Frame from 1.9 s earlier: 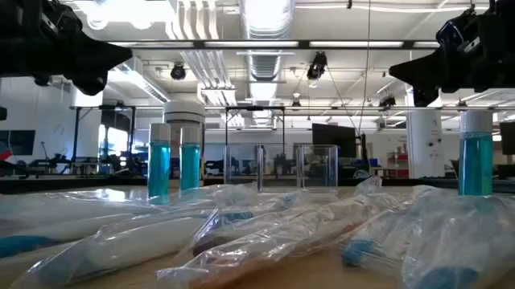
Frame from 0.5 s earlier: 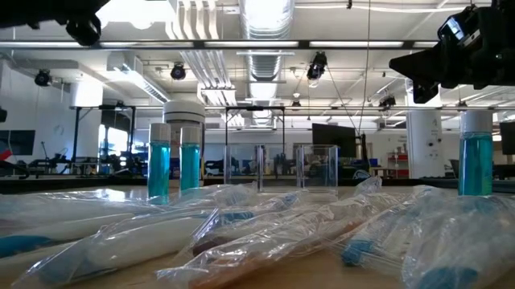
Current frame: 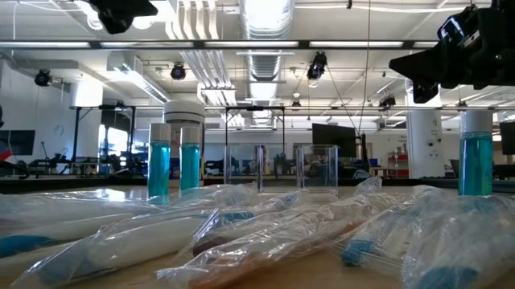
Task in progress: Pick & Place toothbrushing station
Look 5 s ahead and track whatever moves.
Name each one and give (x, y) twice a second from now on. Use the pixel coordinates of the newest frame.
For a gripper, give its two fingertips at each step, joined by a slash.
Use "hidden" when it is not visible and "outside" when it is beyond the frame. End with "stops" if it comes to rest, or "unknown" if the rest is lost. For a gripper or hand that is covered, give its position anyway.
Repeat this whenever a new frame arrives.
robot's left gripper: (167, 26)/(167, 25) (186, 46)/(185, 44) (190, 67)/(183, 58) (184, 73)/(173, 62) (184, 76)/(175, 66) (185, 91)/(177, 82) (203, 111)/(196, 106) (196, 126)/(187, 121) (196, 94)/(186, 86) (181, 86)/(154, 85) (176, 101)/(146, 105)

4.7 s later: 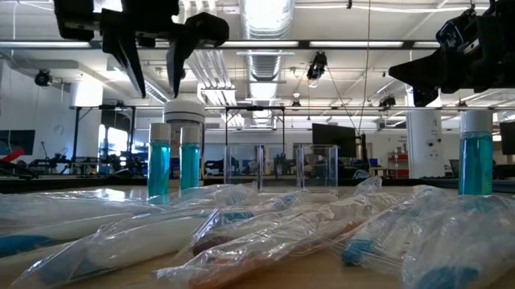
blue mouthwash bottle: (159, 164) (159, 164) (159, 164) (159, 164) (159, 164) (159, 164) (159, 164) (159, 140) (159, 110) (159, 72) (159, 19)
robot's left gripper: (176, 95)/(147, 96) (179, 102)/(150, 106) (177, 107)/(146, 111) (175, 126)/(145, 132) (181, 126)/(151, 132) (180, 126)/(150, 131) (181, 136)/(152, 143) (174, 138)/(157, 141) (170, 125)/(153, 128) (165, 41)/(148, 41) (155, 5)/outside

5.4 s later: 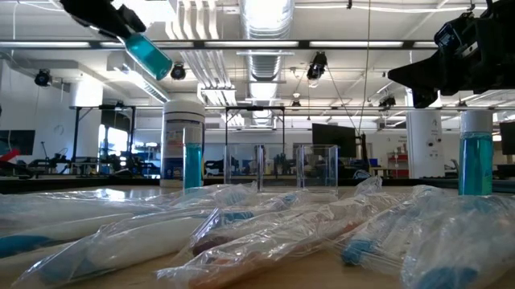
blue mouthwash bottle: (142, 51) (143, 92) (142, 113) (196, 47) (248, 74) (273, 104) (274, 125) (272, 140) (269, 150) (266, 157) (262, 165)
clear three-compartment organizer: (281, 169) (281, 169) (281, 169) (281, 169) (281, 169) (281, 169) (281, 169) (281, 169) (278, 169) (274, 169) (270, 169)
robot's left gripper: (140, 39)/(132, 33) (135, 78)/(129, 73) (134, 95)/(129, 91) (186, 35)/(185, 31) (252, 60)/(251, 59) (271, 96)/(269, 95) (270, 110)/(268, 110) (269, 126)/(268, 126) (268, 139)/(267, 139) (263, 145)/(262, 146) (260, 151)/(259, 152)

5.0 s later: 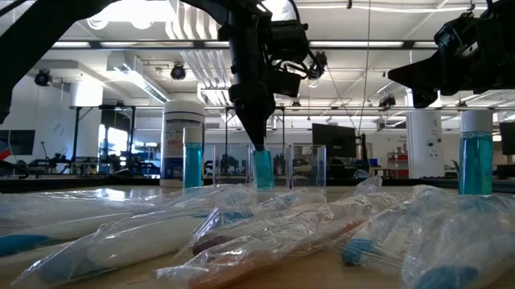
robot's left gripper: (260, 151)/(259, 152) (262, 154)/(260, 155) (263, 147)/(261, 148) (263, 103)/(262, 100) (255, 30)/(255, 29) outside (166, 49)/(165, 48) (173, 24)/(172, 23) (169, 56)/(169, 55) (165, 75)/(165, 74) (164, 78)/(164, 78)
robot's right gripper: (388, 74)/(388, 75) (388, 74)/(388, 75) (388, 75)/(388, 75) (388, 75)/(388, 75) (388, 79)/(388, 79) (388, 78)/(388, 79) (388, 77)/(388, 78) (388, 78)/(388, 78) (388, 74)/(388, 75) (393, 7)/(393, 8) outside

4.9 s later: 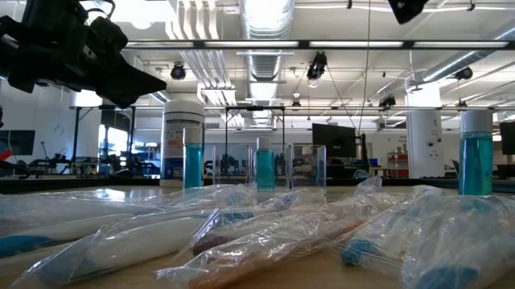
robot's right gripper: outside outside outside outside/(436, 19) (492, 5)/(441, 33) (478, 39)/(465, 45) (492, 69)/(445, 82) (502, 106)/(445, 114) (506, 122)/(449, 127) (497, 131)/(456, 134) (478, 124)/(459, 126)

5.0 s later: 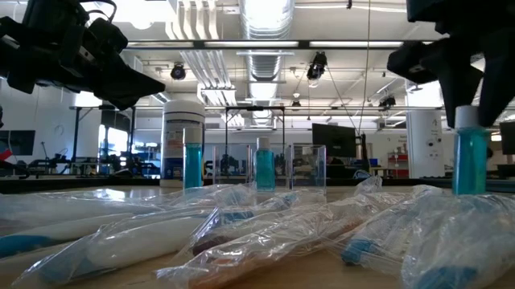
blue mouthwash bottle: (470, 151) (443, 43) (430, 7) (433, 18) (401, 39) (363, 58) (305, 83) (275, 108) (267, 135) (260, 147) (259, 152)
robot's right gripper: (478, 124)/(459, 126) (461, 8)/(442, 19) outside (458, 5)/(443, 15) (438, 23)/(427, 32) (372, 36)/(368, 41) (309, 63)/(308, 67) (278, 89)/(278, 91) (270, 124)/(270, 125) (259, 126)/(260, 127) (260, 130)/(261, 130)

